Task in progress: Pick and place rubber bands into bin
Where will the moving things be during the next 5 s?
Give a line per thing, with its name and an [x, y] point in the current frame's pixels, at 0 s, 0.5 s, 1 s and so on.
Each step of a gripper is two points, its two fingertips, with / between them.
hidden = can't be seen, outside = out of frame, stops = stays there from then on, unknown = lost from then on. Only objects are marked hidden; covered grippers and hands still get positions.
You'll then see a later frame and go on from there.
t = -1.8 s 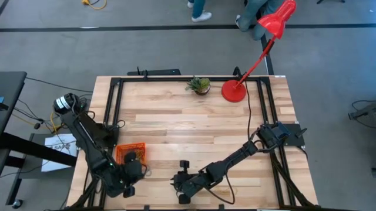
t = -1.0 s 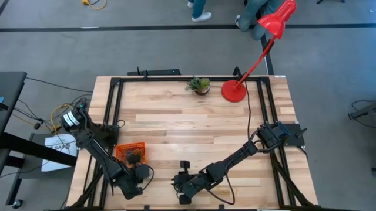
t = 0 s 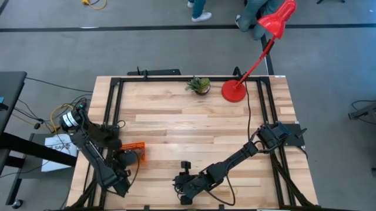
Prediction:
robot's left gripper: [125, 151]/[125, 152] [123, 150]/[125, 155] [153, 160]/[155, 166] [161, 163]/[162, 170] [164, 157]/[166, 163] [169, 160]/[170, 166] [171, 162]/[171, 169] [174, 167]/[174, 174] [176, 171]/[176, 178] [176, 165]/[176, 172] [175, 168]/[174, 171]
robot's right gripper: [173, 184]/[173, 181] [173, 183]/[173, 180] [194, 187]/[194, 184] [220, 192]/[222, 189] [220, 188]/[222, 186] [219, 192]/[220, 190] [217, 188]/[218, 187] [198, 175]/[198, 175] [180, 171]/[180, 171] [177, 174]/[177, 174] [176, 175]/[176, 175]

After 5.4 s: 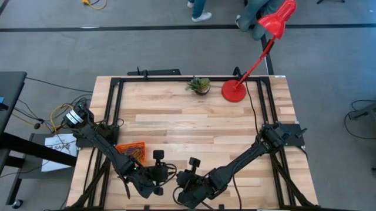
robot's left gripper: [175, 169]/[175, 171] [173, 168]/[173, 173] [174, 167]/[174, 173] [174, 170]/[173, 176] [175, 171]/[174, 178] [175, 179]/[175, 179] [171, 180]/[171, 180] [141, 155]/[141, 155] [122, 150]/[122, 150] [122, 147]/[124, 151] [138, 160]/[138, 164]

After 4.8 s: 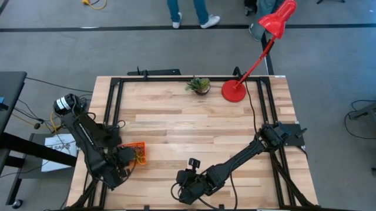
robot's left gripper: [128, 151]/[129, 156] [141, 160]/[142, 164] [143, 163]/[143, 167] [142, 161]/[143, 165] [142, 162]/[142, 165] [142, 162]/[142, 163] [144, 164]/[144, 164] [144, 164]/[144, 164] [142, 159]/[142, 159] [144, 159]/[144, 160] [138, 153]/[139, 154]

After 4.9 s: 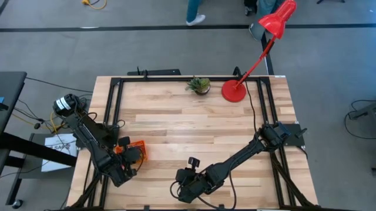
robot's left gripper: [139, 154]/[139, 154] [143, 154]/[143, 155] [144, 172]/[143, 173] [125, 128]/[125, 129] [127, 127]/[126, 128] [128, 128]/[128, 129] [134, 141]/[134, 142] [141, 138]/[141, 139] [145, 135]/[145, 136] stops
robot's right gripper: [179, 179]/[180, 176] [179, 179]/[180, 175] [185, 189]/[186, 186] [203, 164]/[203, 160] [222, 158]/[220, 155] [242, 146]/[240, 143] [241, 144]/[239, 141] [236, 140]/[234, 137] [233, 145]/[232, 143] stops

